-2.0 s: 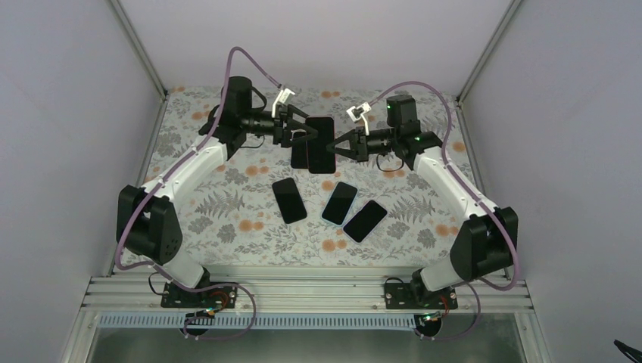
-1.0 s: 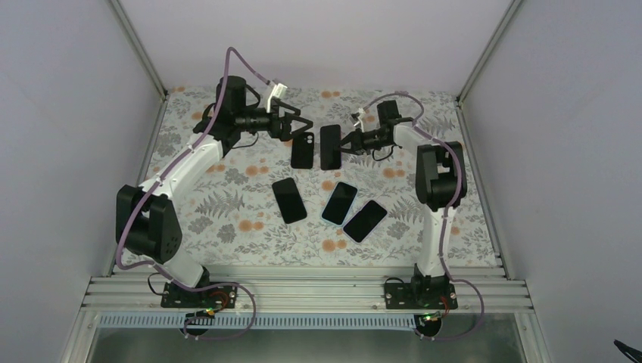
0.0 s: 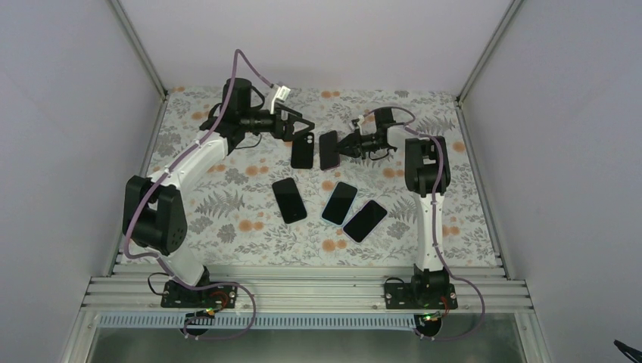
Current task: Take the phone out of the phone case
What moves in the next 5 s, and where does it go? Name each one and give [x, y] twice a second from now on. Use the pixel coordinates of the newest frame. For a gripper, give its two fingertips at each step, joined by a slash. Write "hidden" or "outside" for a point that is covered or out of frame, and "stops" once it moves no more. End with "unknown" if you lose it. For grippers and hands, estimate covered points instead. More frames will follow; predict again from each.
robot's left gripper: [301, 116]/[313, 126] [301, 116]/[313, 125] [301, 116]/[313, 124] [301, 115]/[313, 124] [297, 113]/[310, 121] [293, 110]/[307, 119] [284, 118]/[299, 133] [278, 156]/[286, 181] [279, 179]/[268, 210] [284, 180]/[270, 208] [284, 181]/[272, 209]
robot's right gripper: [334, 149]/[335, 150] [333, 148]/[334, 150] [330, 147]/[333, 154] [324, 140]/[333, 155] [320, 141]/[333, 156] [324, 139]/[341, 150] [326, 127]/[344, 132] [330, 121]/[348, 118] [332, 124]/[351, 120] stops

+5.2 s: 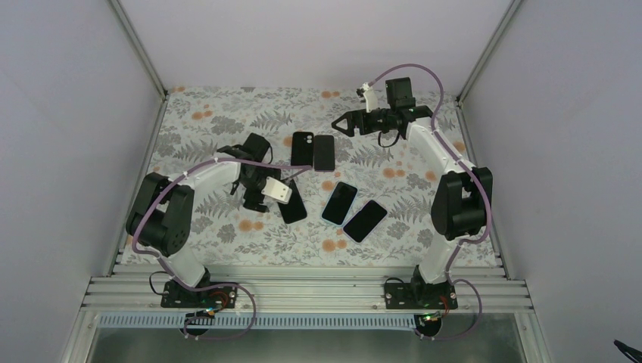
robot's left gripper: [279, 183]/[268, 211] [286, 179]/[275, 207] [300, 179]/[287, 205] [305, 181]/[292, 206] [304, 184]/[291, 207] [299, 186]/[287, 205] [292, 188]/[278, 208] [296, 179]/[281, 201] [303, 179]/[286, 200] [308, 182]/[289, 202] [310, 182]/[291, 203]
robot's right gripper: [333, 125]/[351, 121] [335, 125]/[353, 121] [338, 125]/[355, 121] [341, 124]/[358, 121] [353, 115]/[370, 113] [371, 94]/[388, 90] [372, 98]/[385, 96] [339, 148]/[348, 151] [315, 179]/[321, 180] [308, 192]/[313, 192] [307, 192]/[308, 192]

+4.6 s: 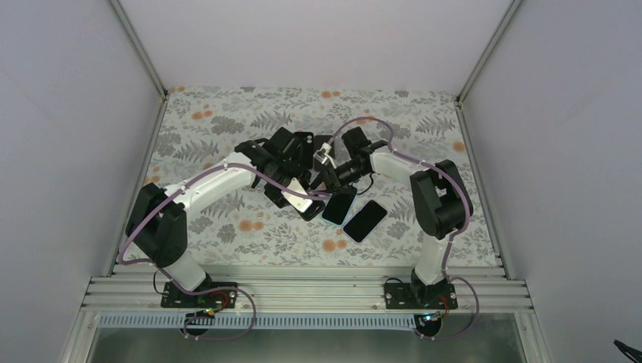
black phone with blue edge: [300, 199] [302, 198] [314, 169] [327, 128] [331, 102] [332, 92] [331, 97] [332, 104] [333, 114] [336, 123] [334, 126]
black phone case: [300, 199] [302, 198] [314, 169] [327, 128] [331, 102] [332, 92] [331, 97] [332, 104] [333, 114] [336, 123] [334, 126]
robot's left gripper: [308, 182]/[290, 203] [310, 182]/[291, 202] [314, 144]/[300, 176] [296, 89]/[304, 127] [303, 93]/[311, 118] [318, 113]/[320, 125] [328, 116]/[328, 122] [328, 124]/[328, 125] [325, 135]/[325, 137] [327, 140]/[327, 141] [326, 143]/[326, 145]
robot's right gripper: [307, 193]/[310, 193] [307, 191]/[308, 191] [322, 169]/[322, 170] [334, 125]/[334, 125] [341, 95]/[341, 95] [343, 95]/[343, 94] [341, 99]/[341, 99] [342, 101]/[341, 99] [340, 110]/[341, 106] [336, 118]/[338, 115] [336, 119]/[337, 118]

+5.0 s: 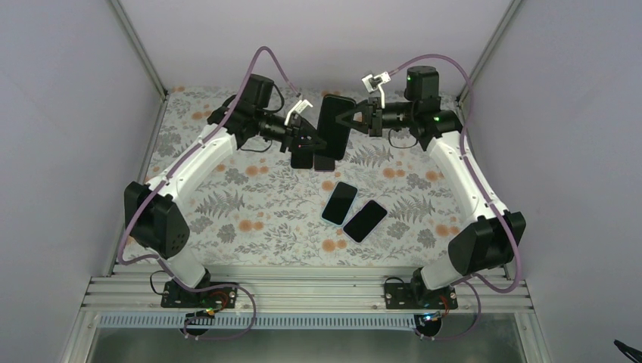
robot's left gripper: [326, 142]/[326, 145] [321, 131]/[320, 143] [318, 135]/[317, 146] [317, 135]/[317, 143] [316, 134]/[316, 141] [315, 133]/[315, 141] [314, 134]/[314, 142] [308, 131]/[309, 138] [304, 132]/[304, 139] [307, 138]/[303, 153] [315, 141]/[311, 157]
robot's right gripper: [336, 119]/[337, 118] [340, 111]/[340, 110] [343, 108]/[343, 107] [343, 108]/[343, 107] [343, 108]/[343, 107] [342, 107]/[342, 106] [341, 107]/[341, 106] [341, 107]/[340, 106] [341, 116]/[340, 115] stops

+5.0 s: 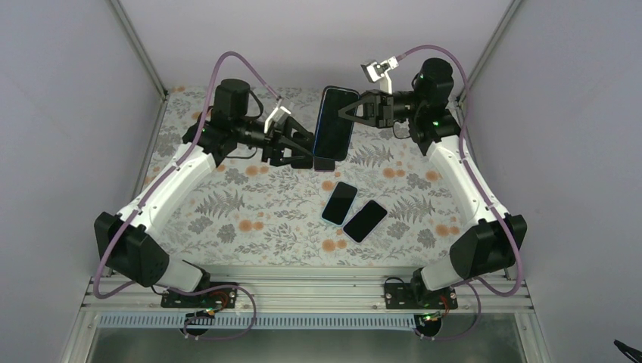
black phone with blue edge: [336, 123] [337, 121] [336, 119] [335, 116] [328, 118] [323, 127] [321, 130] [321, 129] [313, 122] [302, 117] [297, 118]
black phone case: [336, 123] [337, 121] [336, 119] [335, 116] [328, 118] [323, 127] [321, 130] [321, 129] [313, 122] [302, 117] [297, 118]
robot's left gripper: [315, 141]/[311, 156] [314, 139]/[312, 152] [312, 136]/[311, 146] [311, 134]/[311, 144] [309, 135]/[310, 144] [310, 135]/[310, 142] [311, 135]/[311, 139] [310, 137]/[310, 138] [302, 125]/[303, 125] [294, 125]/[295, 124] [293, 126]/[294, 124]
robot's right gripper: [338, 113]/[338, 112] [339, 112]/[339, 111] [339, 109]/[338, 108] [338, 108]/[337, 107] [330, 112]/[329, 111] [324, 121]/[323, 120] [321, 126]/[321, 125] [319, 127]/[318, 125] [326, 119]/[325, 116] [311, 120]/[328, 105] [293, 140]/[311, 119]

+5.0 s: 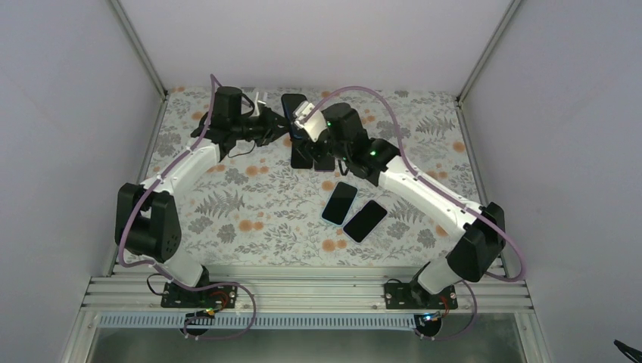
black phone with blue edge: [297, 118] [298, 119] [298, 120] [300, 119] [301, 120] [299, 118] [309, 104] [333, 85] [340, 87] stops
black phone case: [297, 118] [298, 119] [298, 120] [300, 121] [300, 122] [297, 123] [294, 124] [288, 125] [277, 129] [275, 141] [276, 145]
robot's left gripper: [293, 126]/[294, 124] [293, 127]/[294, 125] [292, 128]/[293, 126] [294, 128]/[295, 126] [295, 128]/[296, 126] [294, 128]/[295, 127] [290, 131]/[291, 129] [284, 134]/[285, 133] [266, 139]/[268, 139] [267, 150]/[269, 149] [269, 152]/[270, 151]
robot's right gripper: [293, 140]/[311, 119] [297, 139]/[313, 119] [296, 137]/[310, 118] [297, 132]/[307, 116] [300, 127]/[301, 125] [302, 125]/[303, 124] [310, 114]/[311, 113] [339, 94]/[340, 93] [348, 94]/[350, 93] stops

